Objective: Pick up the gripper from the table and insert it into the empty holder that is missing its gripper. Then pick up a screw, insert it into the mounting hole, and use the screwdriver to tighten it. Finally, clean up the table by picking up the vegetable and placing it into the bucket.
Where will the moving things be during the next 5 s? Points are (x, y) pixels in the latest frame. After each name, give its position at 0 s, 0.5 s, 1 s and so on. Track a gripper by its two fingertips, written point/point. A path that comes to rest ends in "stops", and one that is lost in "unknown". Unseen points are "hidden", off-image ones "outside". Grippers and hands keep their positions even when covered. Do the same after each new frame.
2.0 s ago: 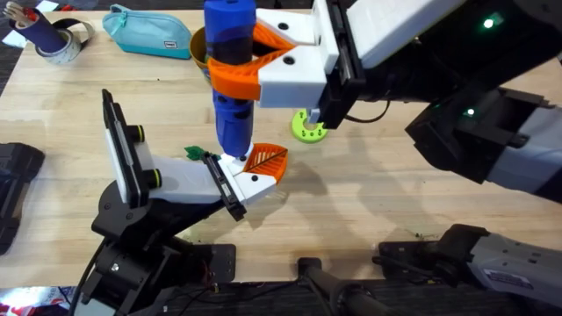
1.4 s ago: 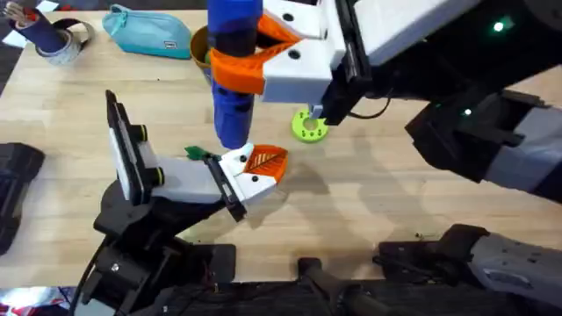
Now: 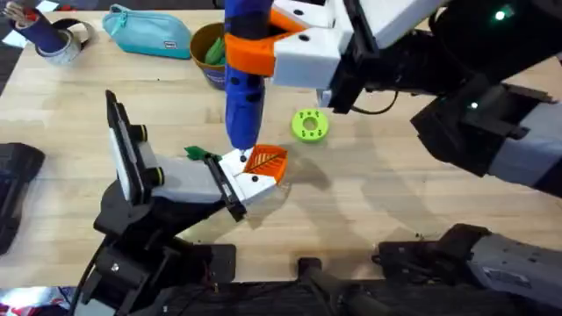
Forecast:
blue electric screwdriver: (246, 60) (245, 63) (243, 67) (242, 58) (242, 69) (243, 75) (244, 78) (251, 62) (293, 74) (358, 113) (409, 144)
robot's right gripper: (224, 33)/(224, 32) (222, 45)/(222, 45) (221, 42)/(221, 41) (221, 40)/(221, 39) (219, 54)/(219, 53) (219, 57)/(219, 57) (221, 63)/(221, 63) (231, 57)/(231, 57) (268, 20)/(268, 20) (379, 98)/(379, 98) (391, 126)/(401, 122)

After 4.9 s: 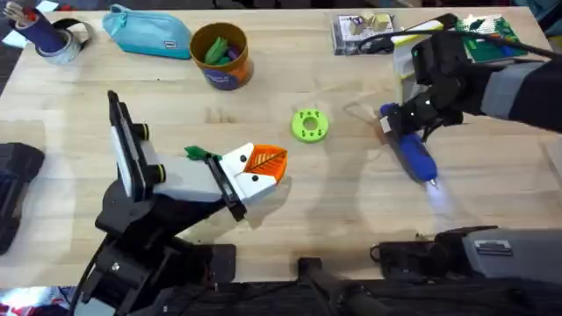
blue electric screwdriver: (409, 144) (410, 143) (408, 143) (410, 112) (412, 80) (357, 57) (304, 48) (272, 60) (247, 68) stops
robot's right gripper: (394, 125)/(398, 124) (389, 126)/(403, 121) (393, 124)/(398, 122) (404, 109)/(409, 108) (410, 61)/(415, 60) (365, 13)/(368, 13) outside (231, 38)/(232, 37) (221, 38)/(222, 37) stops

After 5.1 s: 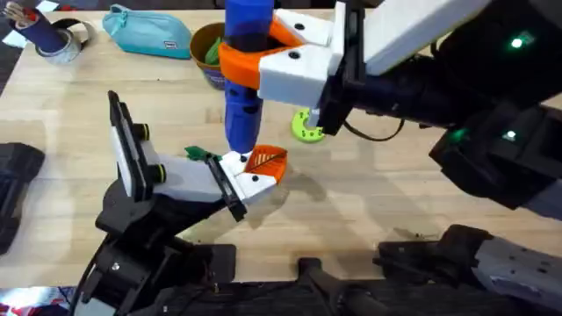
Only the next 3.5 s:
blue electric screwdriver: (246, 68) (248, 68) (250, 70) (245, 74) (244, 76) (247, 75) (279, 62) (311, 48)
robot's right gripper: (221, 41)/(222, 41) (222, 41)/(222, 41) (225, 40)/(225, 40) (220, 46)/(220, 46) (220, 47)/(220, 47) (223, 42)/(223, 42) (223, 40)/(223, 40) outside

